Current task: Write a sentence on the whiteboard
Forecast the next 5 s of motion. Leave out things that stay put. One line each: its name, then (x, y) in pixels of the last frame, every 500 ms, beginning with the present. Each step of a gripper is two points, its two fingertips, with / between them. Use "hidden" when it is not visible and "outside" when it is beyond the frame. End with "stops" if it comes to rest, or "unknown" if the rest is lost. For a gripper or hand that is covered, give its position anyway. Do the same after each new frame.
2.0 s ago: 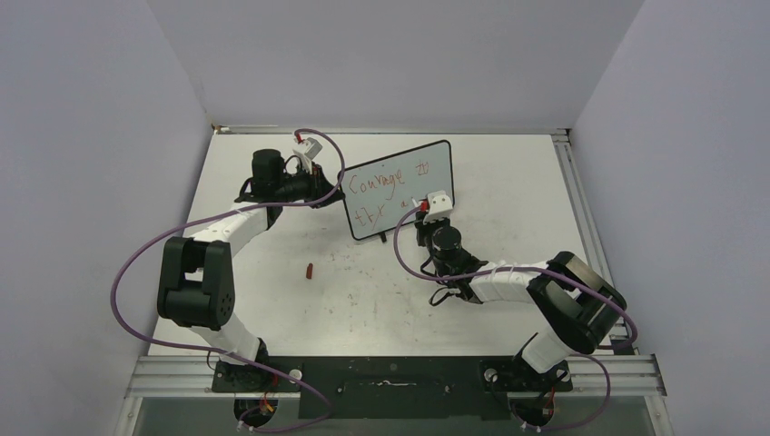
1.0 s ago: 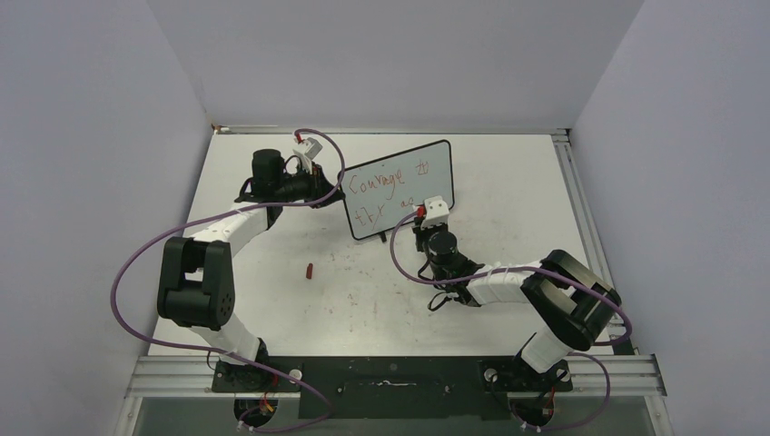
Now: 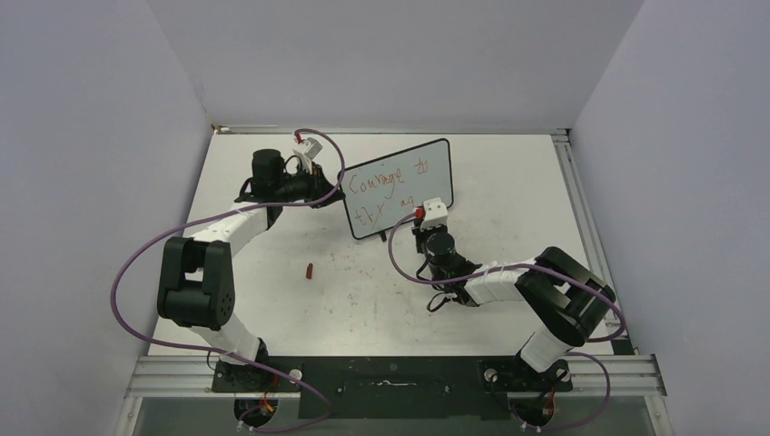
white marker pen: (419, 222) (415, 225) (423, 216) (446, 206) (439, 213) (436, 214) (433, 211) stops
robot's right gripper: (419, 221)/(424, 219) (416, 229)/(421, 228) (421, 213)/(426, 211) (441, 203)/(446, 202) (435, 209)/(440, 208) (433, 213)/(438, 212) (430, 208)/(434, 206) stops

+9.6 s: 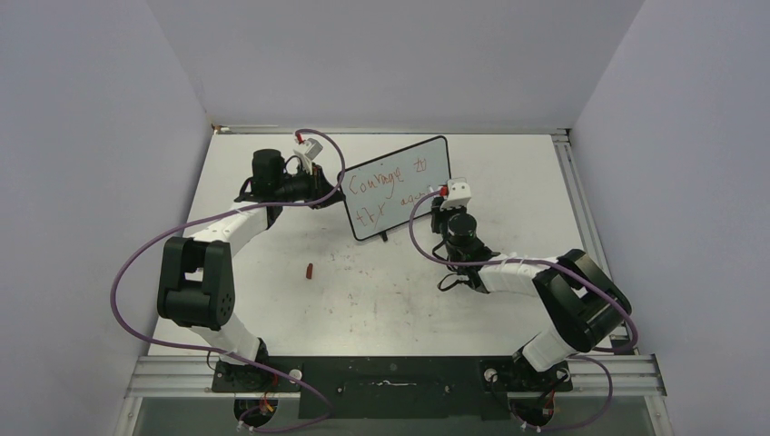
white marker pen: (436, 205) (436, 207) (437, 208) (437, 205) (439, 204) (441, 206) (443, 208) (444, 208) (445, 205) (471, 201) (477, 206)
robot's right gripper: (435, 201)/(441, 200) (435, 203)/(440, 202) (436, 206)/(441, 205) (437, 202)/(442, 201) (440, 200)/(445, 199) (440, 206)/(445, 205) (444, 209)/(449, 209) (445, 206)/(450, 205) (445, 205)/(450, 204) (472, 194)/(477, 194) (480, 201)/(486, 201)

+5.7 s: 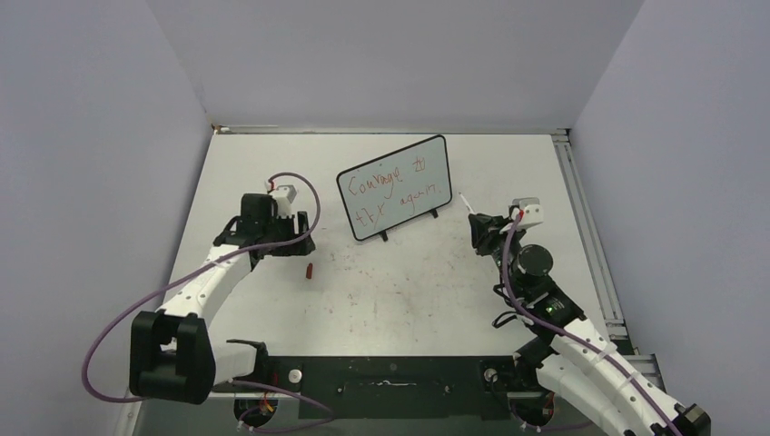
white marker pen: (474, 218) (481, 217) (484, 217) (482, 217) (461, 228) (432, 261) (420, 287) (416, 294) (413, 297) (410, 299) (408, 302)
red marker cap: (309, 271) (309, 271) (309, 271) (308, 270) hidden (366, 290) (371, 300) (377, 310) stops
robot's left gripper: (291, 246)/(313, 246) (297, 264)/(312, 263) (303, 270)/(313, 269) (308, 270)/(309, 269) (293, 241)/(295, 241) (352, 272)/(354, 274) (370, 301)/(371, 303) (375, 312)/(375, 314) stops
robot's right gripper: (472, 214)/(478, 214) (481, 215)/(486, 215) (482, 216)/(487, 215) (483, 216)/(489, 215) (457, 226)/(462, 224) (426, 258)/(429, 255) (425, 286)/(426, 284) (419, 293)/(420, 291) (413, 300)/(414, 297) stops

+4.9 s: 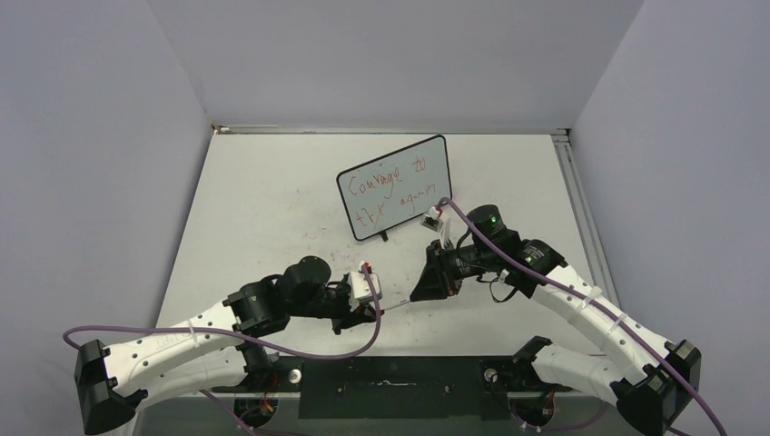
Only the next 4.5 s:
white marker pen: (408, 301) (405, 305) (400, 310) (393, 316) (389, 304) (394, 274) (395, 264) stops
red marker cap: (377, 313) (375, 314) (373, 319) (366, 325) (362, 309) (366, 271) (366, 259) stops
robot's left gripper: (376, 314)/(376, 317) (375, 315)/(375, 318) (374, 317)/(375, 320) (367, 308)/(370, 323) (352, 270)/(368, 292) (346, 252)/(361, 261) (358, 258)/(365, 260) (360, 255)/(363, 256) stops
robot's right gripper: (411, 298)/(412, 295) (408, 302)/(410, 299) (397, 308)/(398, 306) (390, 316)/(391, 315) (391, 301)/(392, 299) (398, 273)/(399, 269) (401, 264)/(401, 260) stops

